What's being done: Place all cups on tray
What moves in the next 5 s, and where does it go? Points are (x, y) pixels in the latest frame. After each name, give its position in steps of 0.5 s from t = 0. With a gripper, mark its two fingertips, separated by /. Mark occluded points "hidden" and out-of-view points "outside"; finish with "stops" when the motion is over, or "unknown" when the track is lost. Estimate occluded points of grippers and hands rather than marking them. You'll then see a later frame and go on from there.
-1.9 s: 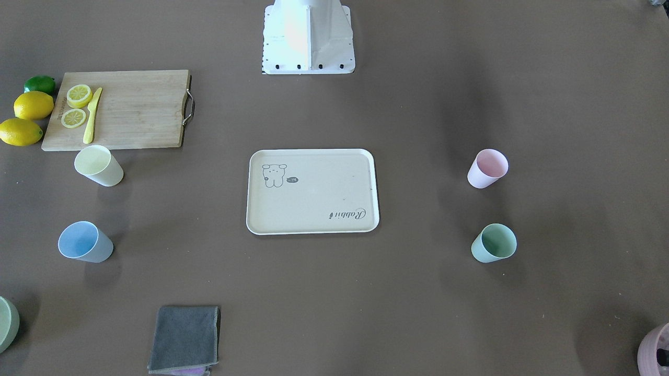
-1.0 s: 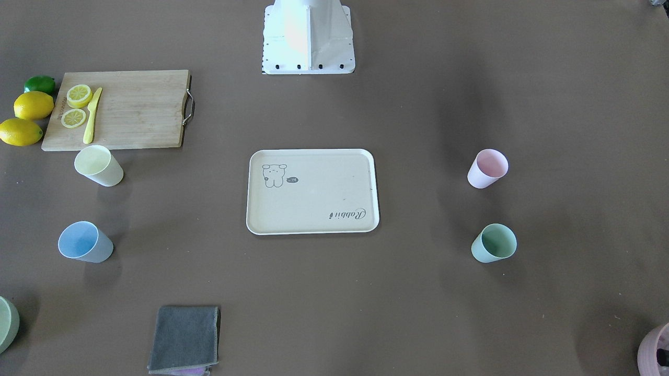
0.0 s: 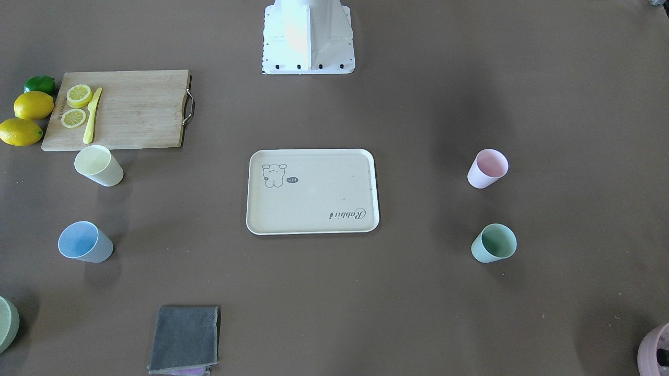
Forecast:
pink cup: (487, 168) (487, 168) (487, 168) (486, 168) (482, 168) (478, 168) (461, 167) (413, 161) (365, 156) (356, 155) (354, 157)
robot's left gripper: outside outside outside/(644, 135) (590, 151)/(558, 143) (526, 164)/(496, 159) (505, 173)/(489, 171) (481, 174)/(480, 173) (418, 173)/(417, 173) (374, 159)/(373, 159) (368, 157)/(364, 157) (386, 155)/(351, 150)
robot's right gripper: outside outside outside (56, 185)/(6, 192) (65, 188)/(15, 194) (65, 189)/(15, 195) (65, 188)/(15, 195) (64, 189)/(14, 195) (65, 190)/(15, 196) (67, 190)/(17, 196) (77, 211)/(27, 217)

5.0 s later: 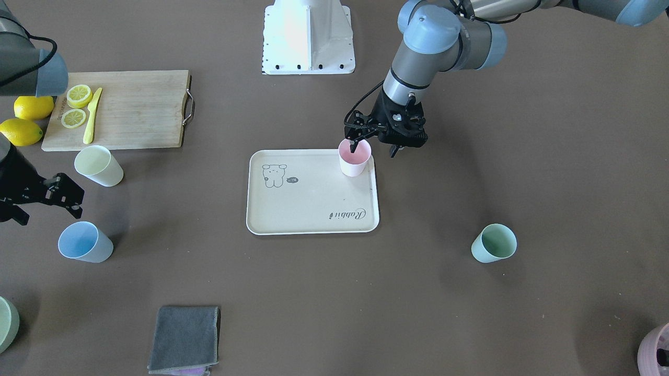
blue cup: (85, 241) (86, 241) (88, 241) (106, 237) (170, 225) (233, 213) (255, 205) (262, 201) stops
robot's left gripper: (389, 156)/(353, 151) (419, 165)/(382, 158) (424, 167)/(387, 160) (426, 169)/(389, 162) (468, 182)/(428, 173) (520, 209)/(477, 200) (525, 212)/(483, 204) (528, 217)/(485, 208) (537, 233)/(496, 224) (529, 243)/(505, 238) (510, 244)/(508, 244)
robot's right gripper: (78, 214)/(28, 220) (74, 231)/(29, 235) (69, 242)/(49, 244) (76, 242)/(75, 242) (131, 237)/(130, 237) (222, 215)/(220, 215) (246, 201)/(245, 201) (264, 200)/(239, 199) (235, 189)/(191, 189) (173, 174)/(126, 178) (120, 169)/(71, 175)

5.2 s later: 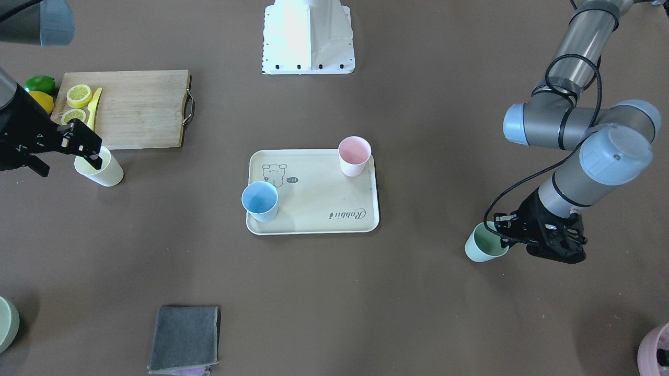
green cup: (487, 242) (441, 227) (394, 211) (361, 200) stops
pale yellow cup: (98, 165) (98, 165) (98, 165) (98, 165) (98, 165) (98, 165) (98, 165) (112, 167) (141, 172) (193, 167) (243, 158)
robot's left gripper: (504, 245)/(503, 245) (458, 230)/(457, 230) (396, 205)/(395, 205) (375, 200)/(374, 200) (394, 202)/(366, 200) (446, 214)/(404, 209) (454, 217)/(413, 211) (456, 218)/(414, 212) (488, 224)/(444, 218) (596, 234)/(549, 224) outside/(620, 228)
robot's right gripper: (100, 166)/(51, 173) (61, 154)/(14, 159) (49, 151)/(3, 154) (51, 151)/(6, 154) (62, 152)/(18, 155) (78, 156)/(44, 158) (85, 159)/(64, 160) (86, 164)/(83, 164) (117, 171)/(116, 171) (190, 164)/(189, 164) (237, 154)/(236, 154)

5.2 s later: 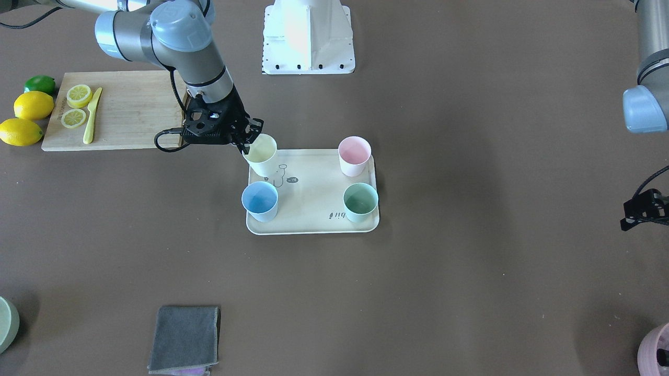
robot's left gripper: outside/(624, 227) outside/(626, 224) outside/(663, 204) outside outside outside outside outside outside outside outside
robot's right gripper: (246, 152)/(245, 152) (254, 154)/(245, 154) (246, 162)/(209, 163) (169, 183)/(122, 188) (43, 190)/outside outside outside outside outside outside outside

